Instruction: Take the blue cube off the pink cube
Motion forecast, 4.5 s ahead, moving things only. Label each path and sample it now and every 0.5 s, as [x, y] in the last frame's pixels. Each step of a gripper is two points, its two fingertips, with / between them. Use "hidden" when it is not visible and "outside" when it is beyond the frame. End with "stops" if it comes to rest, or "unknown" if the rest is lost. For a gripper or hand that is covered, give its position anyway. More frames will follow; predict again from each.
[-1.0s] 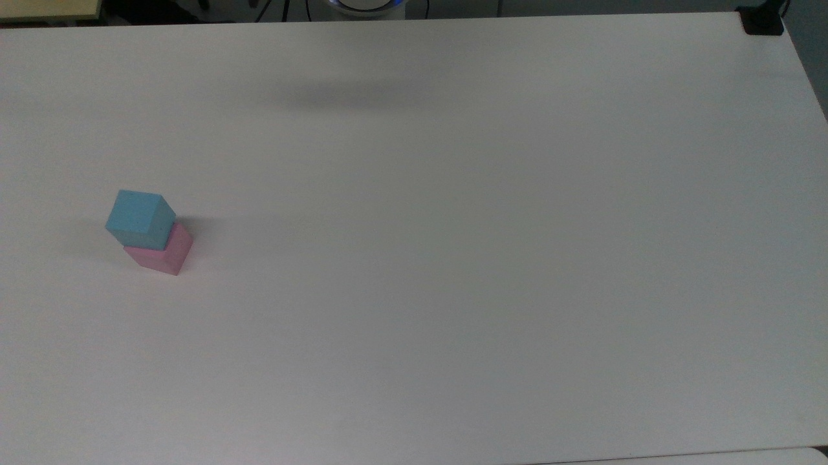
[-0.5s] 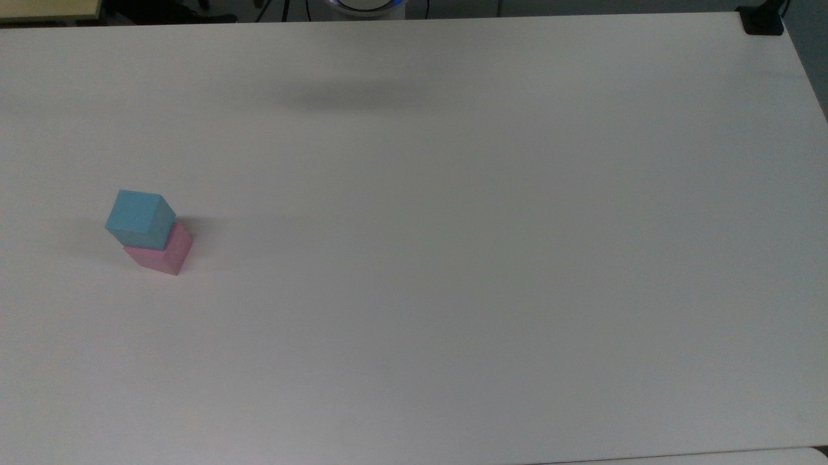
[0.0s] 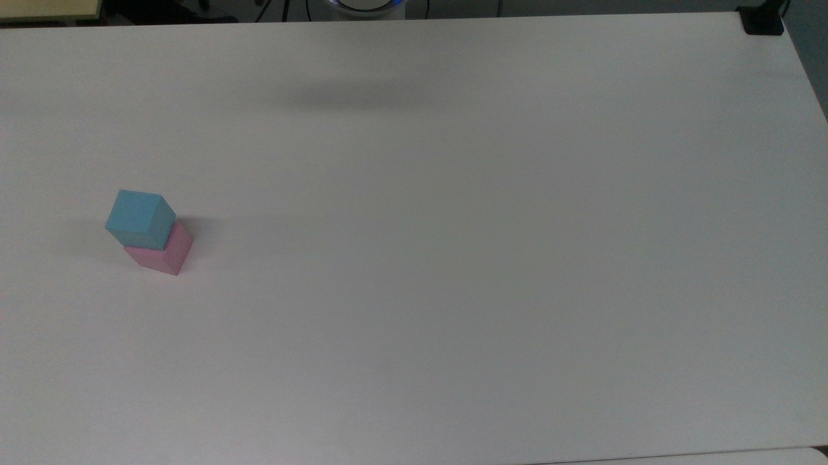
blue cube: [141, 220] [141, 220] [141, 220] [141, 220] [144, 223] [194, 182] [278, 148] [325, 142] [325, 145] [323, 151]
gripper: outside [95, 23]/[170, 31] [91, 167]/[156, 182] [108, 201]/[171, 214] [124, 225]/[172, 235] [147, 198]/[186, 202] [275, 149]/[311, 146] [311, 147]/[345, 144] [309, 151]/[345, 144] [307, 156]/[345, 156]

